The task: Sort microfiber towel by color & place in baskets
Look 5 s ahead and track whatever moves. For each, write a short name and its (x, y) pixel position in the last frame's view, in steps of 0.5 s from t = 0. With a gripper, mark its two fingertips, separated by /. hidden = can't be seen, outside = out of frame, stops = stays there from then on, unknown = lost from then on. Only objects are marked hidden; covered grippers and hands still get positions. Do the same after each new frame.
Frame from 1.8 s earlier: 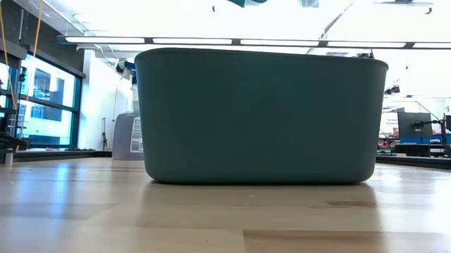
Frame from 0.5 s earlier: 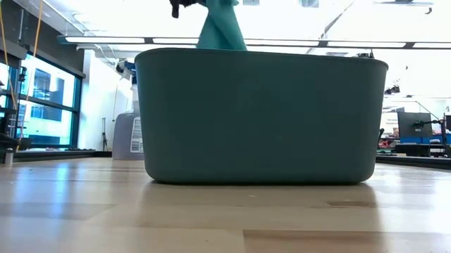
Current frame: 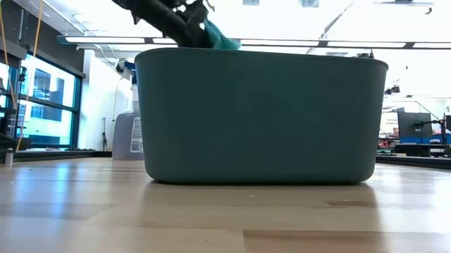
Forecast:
robot's left gripper: (222, 52)/(222, 52) (213, 85)/(213, 85) (218, 118)/(218, 118) (203, 139)/(203, 139) (205, 139)/(207, 138) (207, 104)/(209, 100) (201, 56)/(205, 48) outside outside outside outside
robot's right gripper: outside outside outside outside outside outside outside (287, 77)/(293, 82) (268, 128)/(268, 128) (227, 91)/(227, 91) (208, 130)/(208, 130)

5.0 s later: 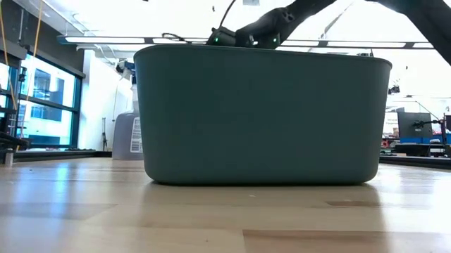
robot's left gripper: outside outside outside outside outside outside (74, 15)/outside outside outside outside outside
robot's right gripper: (209, 133)/(209, 133) (207, 114)/(207, 114) (212, 65)/(212, 65) (280, 36)/(280, 36) outside outside outside outside outside stops

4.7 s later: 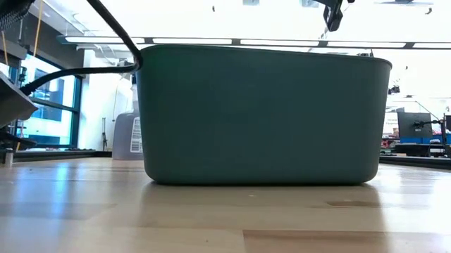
light green microfiber towel: hidden hidden (100, 72) (132, 66) (184, 57) (237, 47) (259, 49) (261, 58) (262, 65) (261, 68) (257, 72)
robot's left gripper: outside outside outside outside outside outside outside (274, 36)/(274, 36) (238, 95)/(238, 95) (208, 121)/(208, 121) (198, 128)/(198, 128)
robot's right gripper: outside outside outside outside outside outside (294, 2)/(294, 2) stops

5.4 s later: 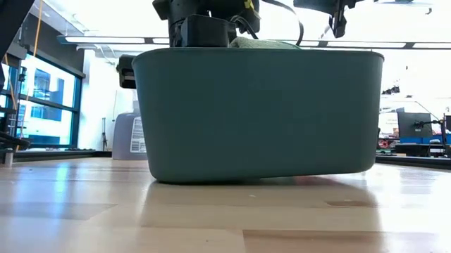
dark green plastic basket: (258, 114) (272, 116) (281, 117) stops
light green microfiber towel: (258, 72) (268, 67) (271, 64) (262, 62) (255, 60) stops
robot's left gripper: (200, 127)/(198, 127) (238, 97)/(217, 97) (218, 84)/(197, 82) (198, 54)/(180, 46) outside outside outside (135, 3)/(135, 3) (127, 19)/(127, 19) stops
robot's right gripper: (294, 4)/(294, 4) (294, 4)/(294, 4) (294, 4)/(294, 4) outside outside outside outside outside outside outside outside

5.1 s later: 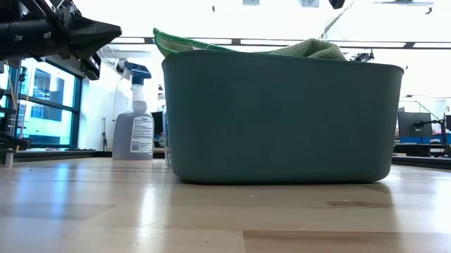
robot's left gripper: (124, 22)/(124, 22) (124, 22)/(124, 22) (124, 22)/(124, 22) (124, 22)/(124, 22) (124, 22)/(124, 22) (124, 22)/(124, 22) (124, 22)/(124, 22) (124, 22)/(124, 22) (118, 16)/(118, 16) (115, 45)/(115, 45) (115, 43)/(115, 43)
robot's right gripper: outside outside outside outside outside (372, 6)/(372, 6) (365, 33)/(365, 33) (359, 57)/(359, 57) stops

